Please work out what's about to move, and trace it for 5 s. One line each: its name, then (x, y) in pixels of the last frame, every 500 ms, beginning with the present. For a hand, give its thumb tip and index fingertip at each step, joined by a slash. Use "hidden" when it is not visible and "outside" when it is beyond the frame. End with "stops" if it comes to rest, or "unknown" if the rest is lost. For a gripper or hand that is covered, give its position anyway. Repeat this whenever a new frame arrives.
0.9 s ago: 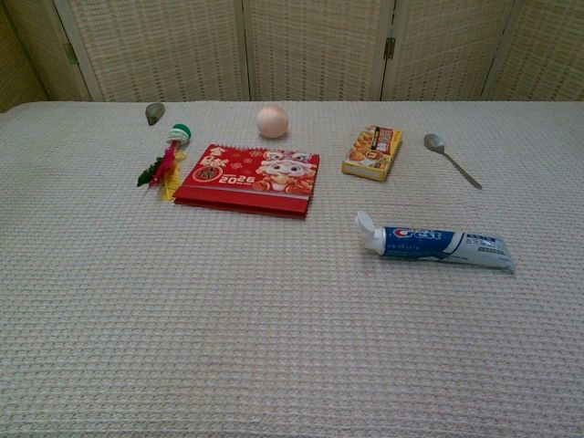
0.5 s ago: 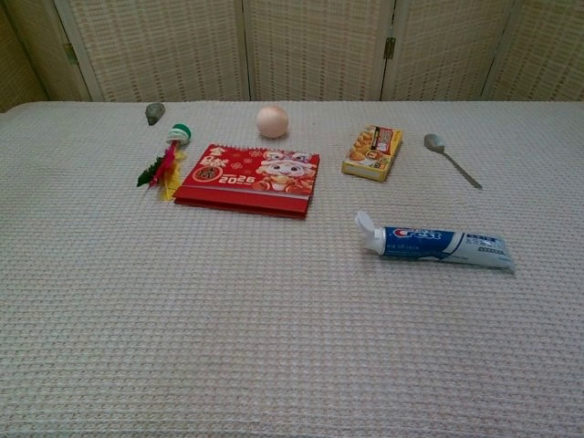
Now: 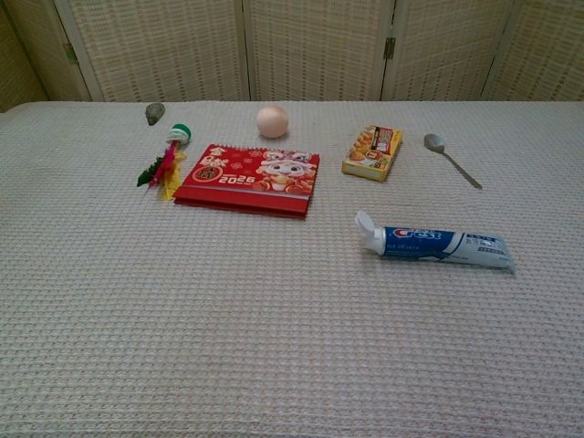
blue and white toothpaste tube: (436, 245) (436, 245) (436, 245) (436, 245) (431, 243) (409, 169) (372, 119) (356, 125) (342, 120) (331, 103) (328, 109)
left robot hand: outside outside outside outside outside (0, 114)/(28, 58) (66, 129)/(165, 70) (117, 144)/(221, 86) (141, 158)/(241, 106) (137, 167)/(230, 108) (140, 119)/(190, 42)
right robot hand: outside (542, 231)/(499, 169) (463, 248)/(431, 206) (443, 258)/(419, 225) (429, 253)/(414, 226) (403, 179)/(383, 155) (371, 129)/(346, 107) (355, 134)/(330, 113) (341, 128)/(318, 107) (332, 112)/(311, 88) (330, 117)/(313, 90)

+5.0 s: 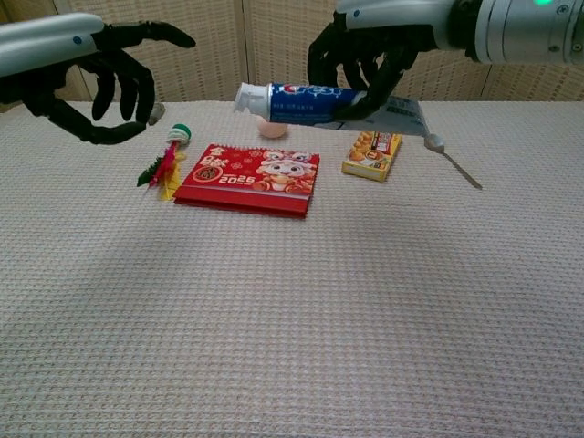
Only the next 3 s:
blue and white toothpaste tube: (331, 107) (276, 141) (222, 126) (196, 113) (184, 117) (247, 155) (340, 215)
left robot hand: (144, 126)/(194, 45) (78, 18)/(121, 1) (105, 17)/(150, 0) (126, 19)/(167, 0) (141, 20)/(178, 0) (100, 13)/(144, 0) (79, 31)/(117, 1)
right robot hand: (333, 115)/(316, 88) (282, 150)/(272, 119) (225, 139)/(220, 104) (197, 127)/(198, 90) (182, 130)/(184, 91) (246, 165)/(238, 130) (346, 223)/(322, 193)

